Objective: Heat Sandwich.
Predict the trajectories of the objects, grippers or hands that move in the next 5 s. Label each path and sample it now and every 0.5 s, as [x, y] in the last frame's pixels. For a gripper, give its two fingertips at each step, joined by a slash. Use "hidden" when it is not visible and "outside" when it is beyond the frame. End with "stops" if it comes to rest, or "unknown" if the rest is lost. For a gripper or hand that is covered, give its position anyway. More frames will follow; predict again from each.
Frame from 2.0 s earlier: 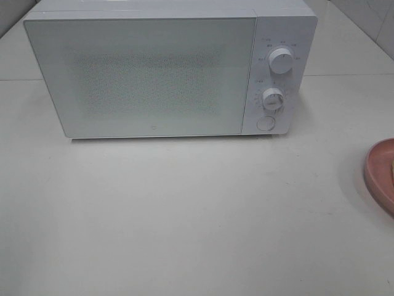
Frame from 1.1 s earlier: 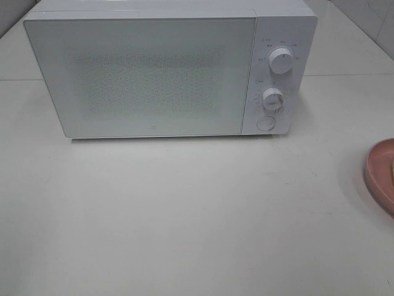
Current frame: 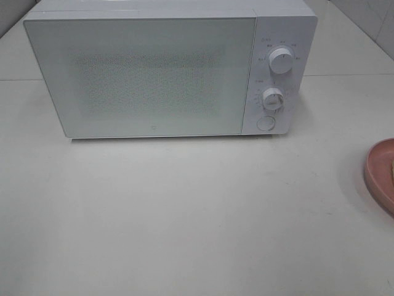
black robot gripper: outside outside outside outside [370, 86]/[375, 84] [347, 103]/[351, 101] [307, 131]/[312, 129] [276, 145]/[281, 143] [276, 137]/[281, 135] [291, 130]/[295, 127] [289, 142]/[290, 138]

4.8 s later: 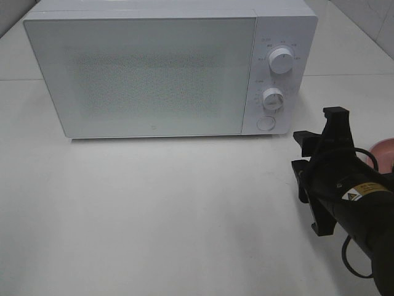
white microwave door: [147, 78] [147, 78] [147, 78] [147, 78] [147, 78] [147, 78] [147, 78] [134, 94] [112, 121] [96, 138] [86, 145]
black robot gripper: [294, 137]/[295, 133] [282, 151]/[282, 146] [269, 156]/[270, 151] [258, 147]/[259, 142] [263, 133]/[263, 129] [265, 126]/[265, 123] stops

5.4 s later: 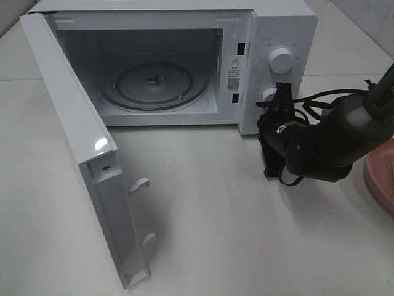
black robot gripper: [262, 125]/[262, 121] [262, 138]/[264, 134] [264, 169]/[271, 169] [290, 188]/[302, 185] [329, 194]/[348, 184] [352, 181]/[373, 167] [360, 176]/[384, 159] [353, 190]/[383, 170] [356, 197]/[383, 179] [367, 200]/[382, 186] [373, 202]/[380, 192]

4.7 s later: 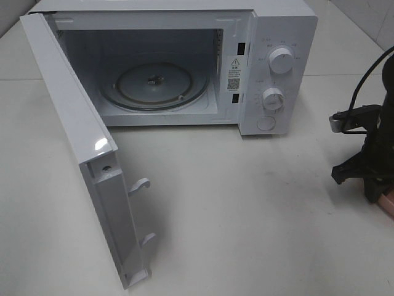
pink plate: [385, 176] [385, 176] [385, 176] hidden hidden hidden [388, 164] [384, 168] [370, 176] [351, 180] [333, 181]
sandwich: hidden hidden hidden hidden hidden hidden hidden [390, 133] [376, 144] [355, 152] [333, 155]
black robot gripper: [372, 202]/[382, 190] [373, 202]/[379, 194] [377, 199]/[383, 191] [390, 193]/[393, 186] [393, 197]/[393, 189] outside outside outside [388, 199]/[391, 189] [377, 204]/[380, 194] [361, 212]/[365, 202]

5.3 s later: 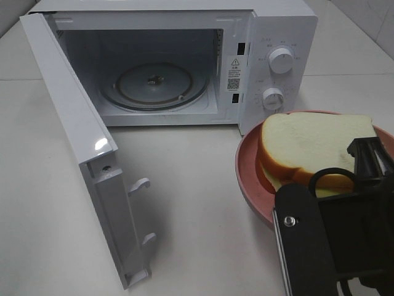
pink plate: [321, 181] [292, 183] [263, 185] [242, 178] [245, 154] [237, 156] [211, 144] [191, 134] [171, 123] [156, 114] [151, 107]
sandwich: [319, 157] [283, 159] [246, 162] [229, 157] [238, 135] [232, 137] [206, 128] [185, 118] [164, 109] [148, 102] [143, 98]
black robot gripper: [351, 217]/[354, 207] [332, 222]/[335, 211] [313, 226]/[316, 215] [301, 217]/[303, 207] [304, 183]/[307, 173] [295, 184]/[297, 174] [260, 169]/[262, 159] [235, 156]/[237, 148] [210, 144]/[212, 136] [190, 134]/[192, 126] [177, 128]/[179, 121]

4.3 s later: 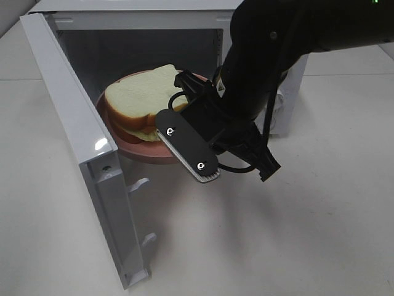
pink plate: [158, 117] [153, 109] [150, 102] [148, 93] [153, 85] [155, 83] stops
sandwich: [150, 103] [145, 99] [141, 93] [140, 82] [146, 76] [150, 74] stops
black robot gripper: [194, 136]/[196, 128] [181, 130]/[183, 123] [171, 123]/[173, 116] [164, 114]/[165, 108] [165, 107]/[166, 101] [166, 103]/[167, 97] [168, 101]/[170, 94] [167, 106]/[167, 91] [166, 112]/[165, 85] [166, 113]/[165, 81] [171, 115]/[170, 81]

